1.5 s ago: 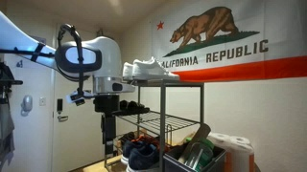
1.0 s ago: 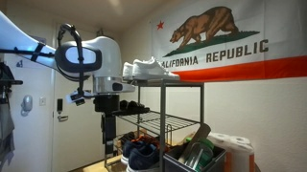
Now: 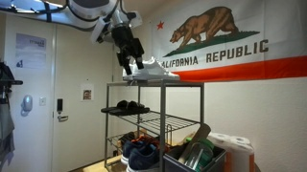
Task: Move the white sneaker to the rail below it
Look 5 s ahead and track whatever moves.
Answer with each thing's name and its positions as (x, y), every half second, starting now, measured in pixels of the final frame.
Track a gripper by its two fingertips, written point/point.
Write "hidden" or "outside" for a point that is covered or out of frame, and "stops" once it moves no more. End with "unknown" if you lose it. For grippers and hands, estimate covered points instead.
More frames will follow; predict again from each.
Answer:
white sneaker: (153, 71) (153, 71) (153, 71) (153, 71) (153, 71) (153, 71) (153, 71) (153, 71) (153, 71) (152, 70) (143, 62)
gripper: (141, 70)/(130, 75) (157, 53)/(146, 61) (163, 32)/(152, 43) (164, 40)/(153, 50) (163, 49)/(152, 58) (162, 54)/(151, 62) (160, 56)/(148, 63) (159, 63)/(148, 69) (157, 72)/(151, 75) (153, 73)/(152, 73) (146, 58)/(146, 58)

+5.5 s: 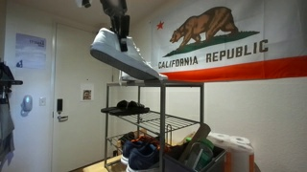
white sneaker: (122, 56) (99, 49) (94, 62) (109, 96) (118, 105) (127, 108) (137, 109) (144, 110) (148, 110) (150, 111) (152, 115)
gripper: (125, 51)/(124, 52) (102, 42)/(102, 42) (96, 59)/(95, 59) (113, 94)/(112, 94) (122, 107)/(122, 107) (129, 109)/(129, 109) (136, 110)/(136, 109) (145, 115)/(144, 115) (152, 108)/(151, 107) (156, 109)/(153, 107) (156, 106)/(149, 104)

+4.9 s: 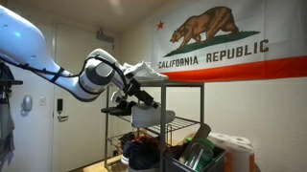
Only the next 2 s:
gripper: (156, 106)/(150, 104) (154, 103)/(148, 102) (150, 96)/(144, 97) (140, 93)/(134, 95) (130, 83)/(122, 87)

